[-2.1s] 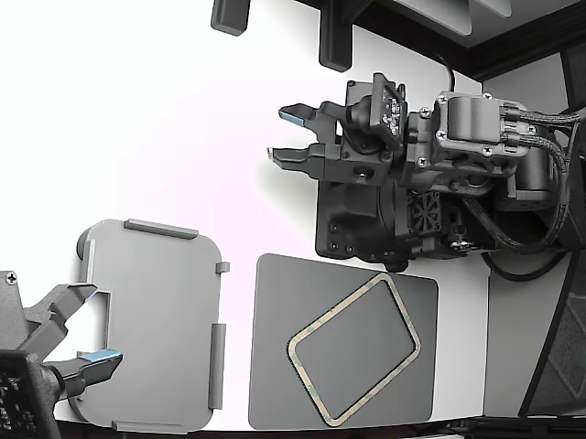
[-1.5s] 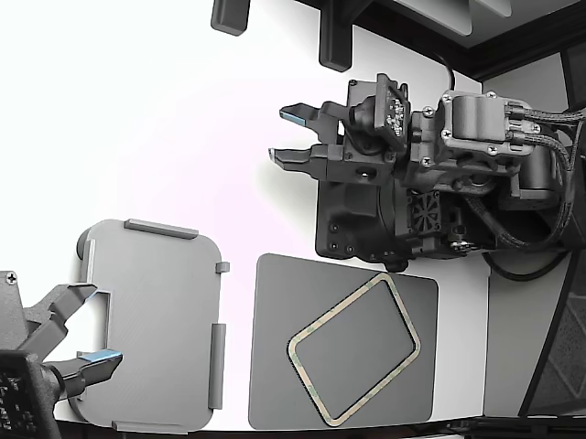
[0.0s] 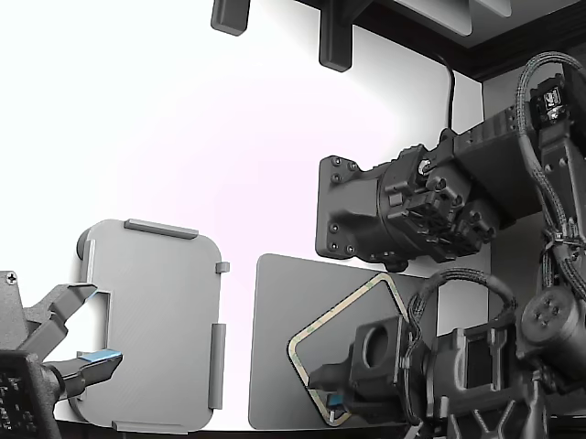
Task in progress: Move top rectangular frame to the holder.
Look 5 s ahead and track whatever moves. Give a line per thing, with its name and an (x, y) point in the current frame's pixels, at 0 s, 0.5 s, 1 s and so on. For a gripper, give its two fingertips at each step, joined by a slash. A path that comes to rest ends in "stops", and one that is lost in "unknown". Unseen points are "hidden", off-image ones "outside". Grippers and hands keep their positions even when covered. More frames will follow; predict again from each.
rectangular frame with tan tape: (355, 348) (355, 348) (355, 348) (355, 348) (355, 348) (355, 348) (355, 348) (355, 348) (355, 348) (359, 366) (373, 412)
right gripper: (326, 406)/(308, 383) (342, 428)/(325, 412) (328, 435)/(317, 423) (321, 429)/(317, 415) (314, 423)/(318, 407) (309, 419)/(320, 403) (309, 415)/(323, 401) (309, 411)/(323, 401) (310, 407)/(320, 400) (311, 405)/(314, 400) (310, 408)/(306, 402)

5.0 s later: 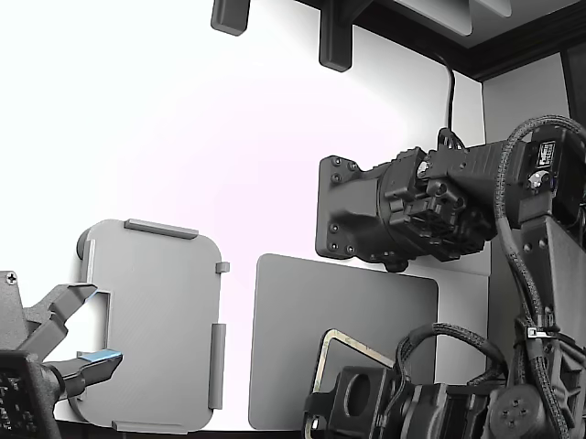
rectangular frame with tan tape: (373, 412) (327, 436) (275, 428) (231, 399) (190, 360) (167, 339) (159, 331) (159, 329) stops
right gripper: (310, 408)/(306, 402) (289, 393)/(285, 385) (252, 347)/(250, 346) (207, 296)/(204, 302) (161, 251)/(157, 257) (142, 240)/(139, 247) (140, 234)/(137, 241) stops

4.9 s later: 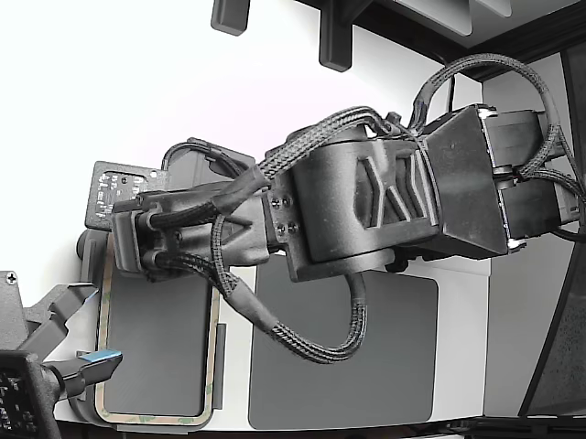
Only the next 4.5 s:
right gripper: (141, 230)/(139, 238) (138, 230)/(137, 238) (137, 230)/(135, 238) (137, 230)/(135, 238) (136, 229)/(135, 238) (139, 220)/(134, 243) (192, 159)/(172, 195) (241, 127)/(223, 166) (287, 106)/(275, 145) (279, 112)/(268, 152)

